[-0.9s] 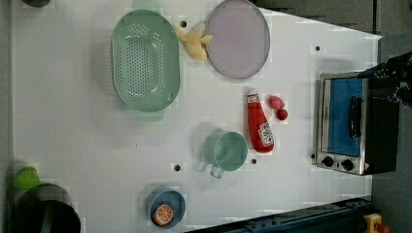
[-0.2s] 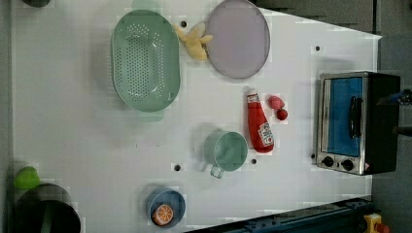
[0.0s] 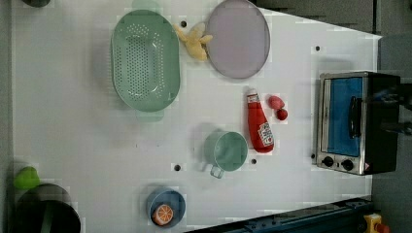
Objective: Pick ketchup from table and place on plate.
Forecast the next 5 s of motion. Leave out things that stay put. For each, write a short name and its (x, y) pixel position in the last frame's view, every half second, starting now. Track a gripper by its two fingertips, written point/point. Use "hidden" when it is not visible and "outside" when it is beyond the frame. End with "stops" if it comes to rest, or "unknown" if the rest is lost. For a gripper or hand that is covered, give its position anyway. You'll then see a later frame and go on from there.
red ketchup bottle: (259, 125) (259, 125) (259, 125) (259, 125) (260, 124) (263, 121) (270, 118) (291, 112) (311, 97) (317, 66) (293, 54)
black two-finger gripper: (363, 100)/(381, 127) (301, 115)/(323, 125) (275, 124)/(296, 125) (263, 124)/(281, 124) (251, 128)/(265, 128) (251, 126)/(266, 127) (256, 124)/(271, 125) (276, 120)/(292, 120) (294, 106)/(312, 106) (299, 76)/(318, 75) (277, 61)/(293, 60)

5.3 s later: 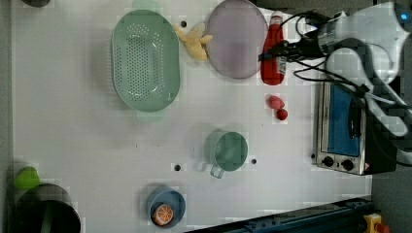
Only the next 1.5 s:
red ketchup bottle: (274, 52) (253, 47) (254, 51) (253, 51)
black two-finger gripper: (259, 58)/(274, 55) (247, 45)/(262, 51) (262, 39)/(282, 51) (307, 32)/(325, 55)

